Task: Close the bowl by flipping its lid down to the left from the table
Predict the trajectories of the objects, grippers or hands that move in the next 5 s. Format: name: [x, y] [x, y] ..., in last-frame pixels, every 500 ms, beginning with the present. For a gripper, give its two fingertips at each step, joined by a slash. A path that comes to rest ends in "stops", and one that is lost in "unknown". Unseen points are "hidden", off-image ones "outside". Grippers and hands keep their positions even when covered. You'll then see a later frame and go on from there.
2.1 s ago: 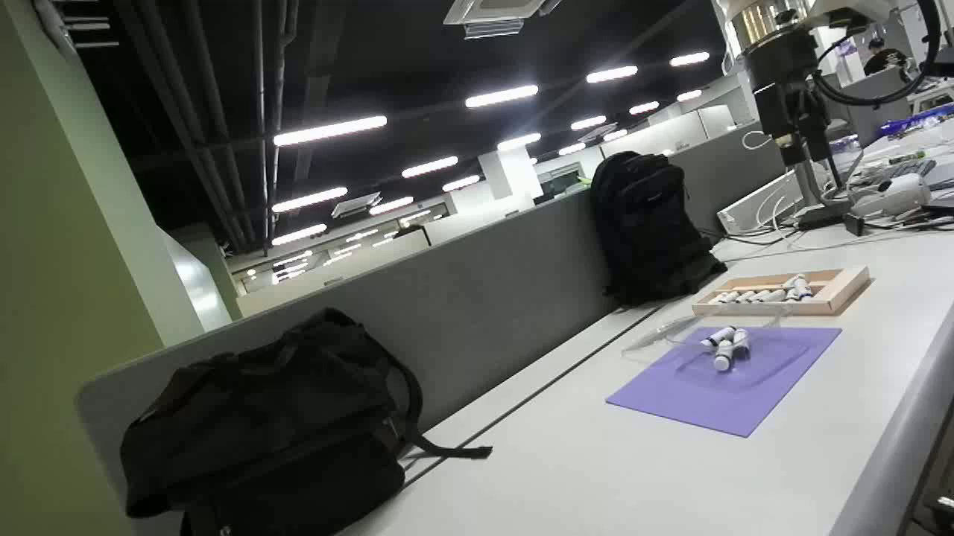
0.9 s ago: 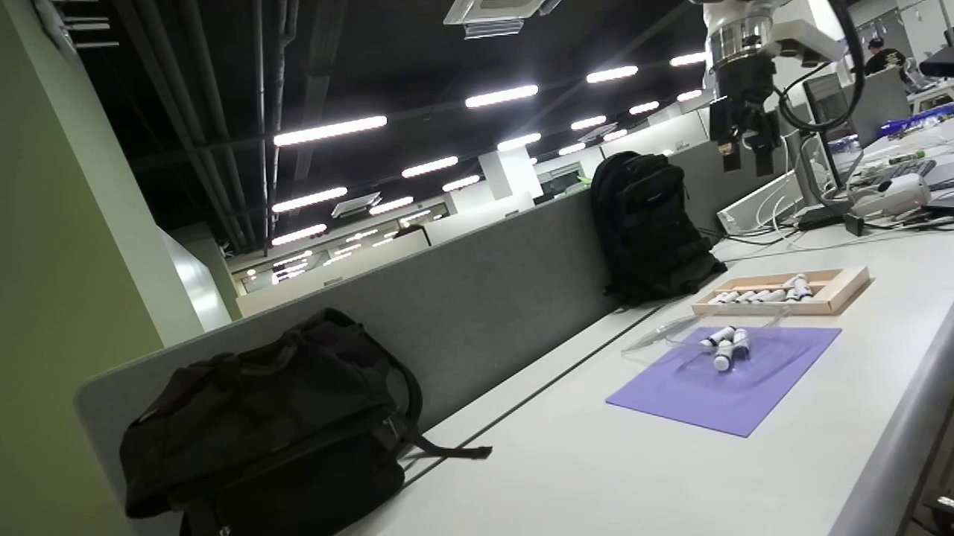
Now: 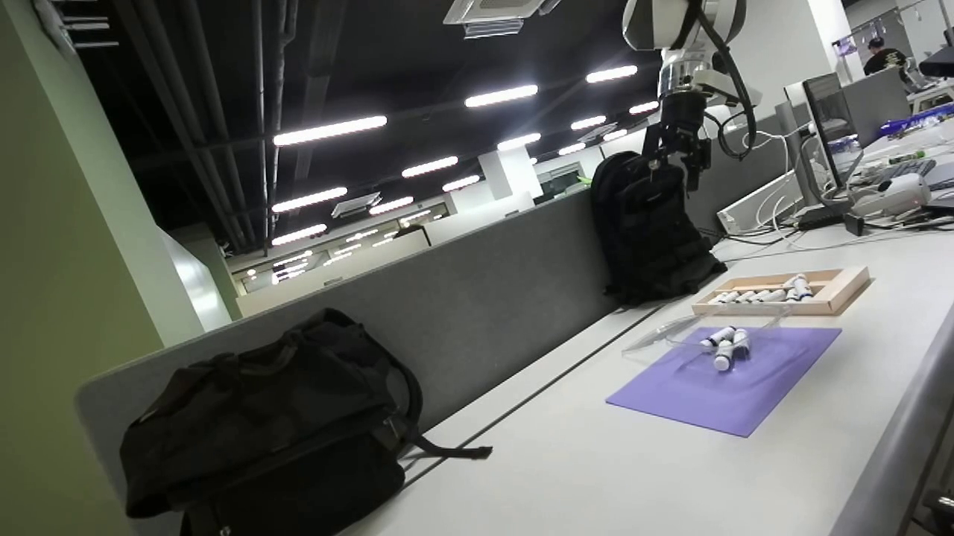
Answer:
gripper: [690, 191]/[659, 184] [689, 197]/[658, 190] [685, 236]/[655, 225] [684, 260]/[653, 251] [682, 261]/[651, 251] [690, 280]/[659, 271] [694, 312]/[664, 302] [684, 316]/[654, 303] [681, 318]/[650, 306] [681, 321]/[647, 311] [682, 323]/[646, 317]

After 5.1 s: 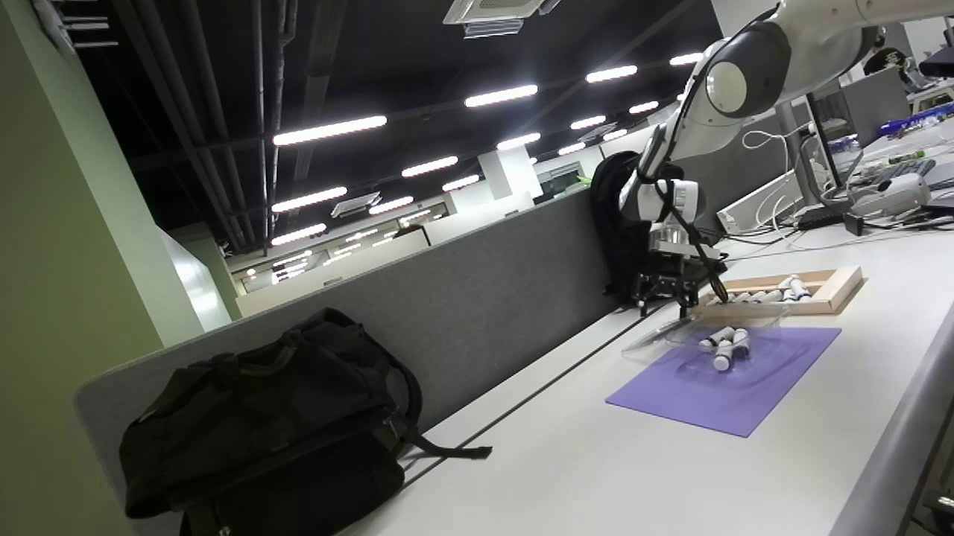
clear plastic bowl with hinged lid: [708, 341] [706, 341] [704, 338] [698, 329] [699, 320] [708, 320] [717, 320] [727, 331] stops
gripper: [682, 323]/[646, 318] [679, 325]/[643, 321] [666, 318]/[632, 307] [664, 296]/[633, 274] [664, 289]/[634, 263] [667, 283]/[634, 257] [681, 289]/[642, 267] [722, 301]/[675, 289] [713, 287]/[668, 279] [691, 267]/[655, 268] [668, 266]/[644, 274]

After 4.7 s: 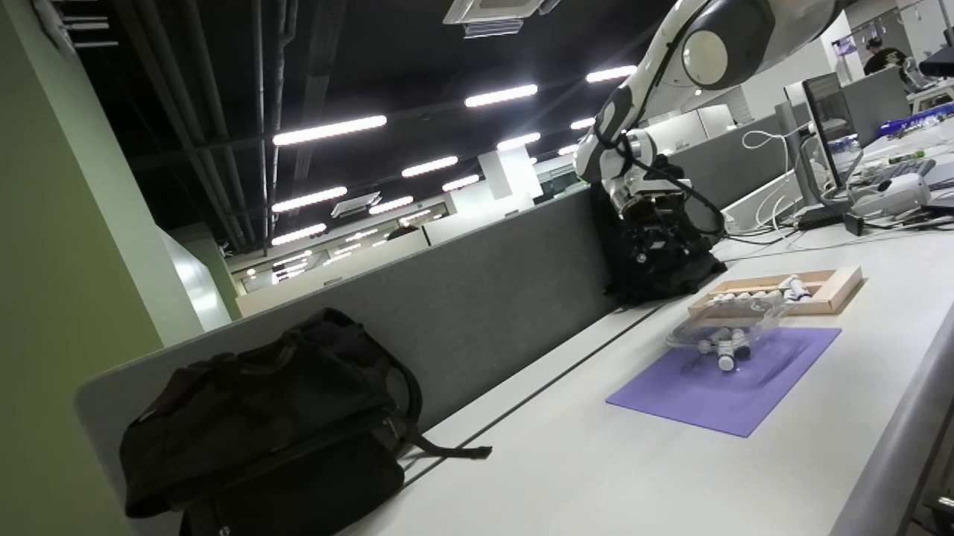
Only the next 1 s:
gripper: [686, 267]/[654, 271] [658, 264]/[636, 273] [655, 259]/[633, 268]

